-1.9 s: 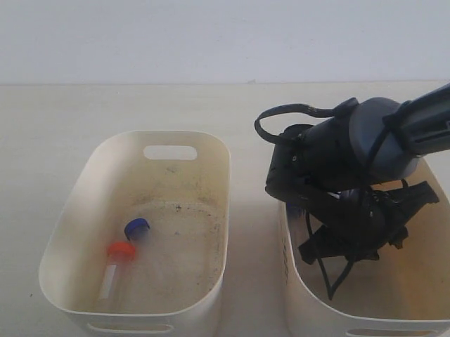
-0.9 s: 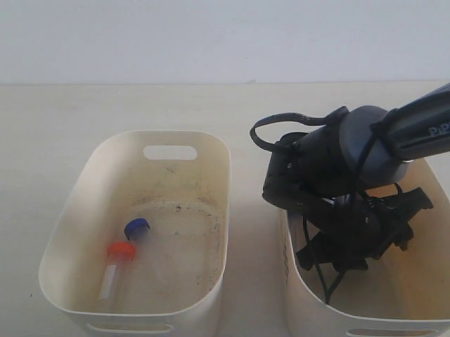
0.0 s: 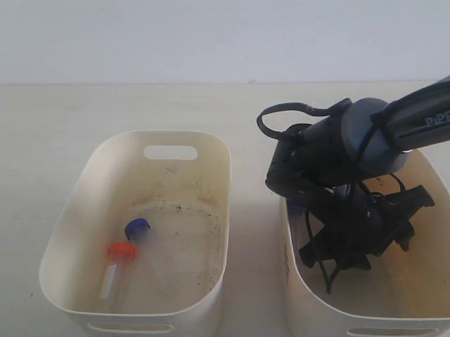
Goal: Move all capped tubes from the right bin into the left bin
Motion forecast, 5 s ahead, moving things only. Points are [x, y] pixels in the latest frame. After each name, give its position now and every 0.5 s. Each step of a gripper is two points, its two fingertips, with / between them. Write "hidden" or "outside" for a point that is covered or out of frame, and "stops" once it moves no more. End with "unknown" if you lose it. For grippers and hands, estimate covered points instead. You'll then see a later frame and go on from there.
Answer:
orange-capped clear tube: hidden hidden hidden hidden hidden [370, 184] [323, 154] [233, 126] [146, 109] [138, 133] [135, 153]
robot's right gripper: [374, 265]/[412, 246] [374, 264]/[411, 244] [382, 258]/[404, 246] [388, 234]/[412, 223] [386, 218]/[413, 208] [365, 204]/[394, 197] [312, 175]/[340, 172] [201, 117]/[230, 122] [127, 139]/[161, 141] [114, 146]/[148, 148] [113, 164]/[145, 165]

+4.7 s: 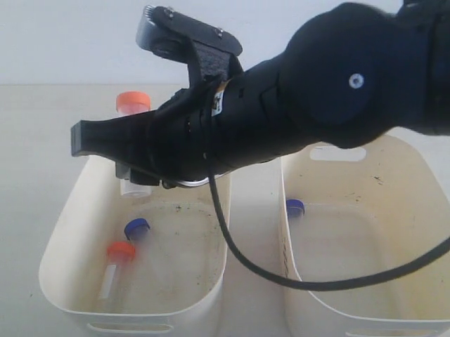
orange-capped clear tube: [134, 145] [136, 161] [168, 215] [202, 245] [211, 248] stops
robot's right gripper: [115, 167]/[148, 168] [114, 174]/[146, 175] [102, 195]/[167, 194] [166, 148]/[167, 148] [259, 142]/[260, 142] [308, 157]/[308, 158] [319, 209]/[319, 209] [322, 219]/[322, 220] [308, 231]/[333, 235] [304, 253]/[331, 257] [292, 250]/[334, 257]

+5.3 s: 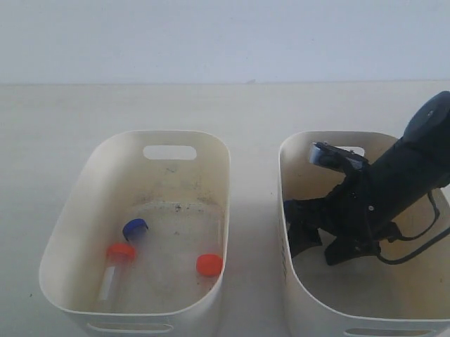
blue-capped clear tube: [297, 232] hidden [309, 219] [318, 182] [258, 137] [191, 169] [173, 232] [172, 253] stops
robot's right gripper: [284, 253]/[326, 259] [286, 251]/[307, 255] [288, 244]/[308, 248] [306, 206]/[328, 207] [254, 120]/[279, 127] [156, 195]/[184, 194] [147, 208]/[198, 206] [169, 178]/[175, 178] [185, 170]/[185, 170] [186, 174]/[187, 174] [186, 174]/[187, 174]

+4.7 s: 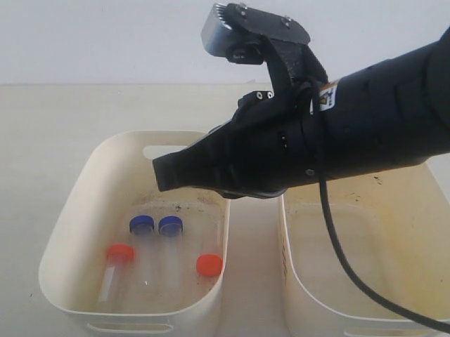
robot's right gripper: [186, 174]/[187, 174] [186, 174]/[187, 174] [186, 174]/[187, 174] [188, 169]/[189, 169] [313, 73]/[313, 74] outside outside outside outside stops

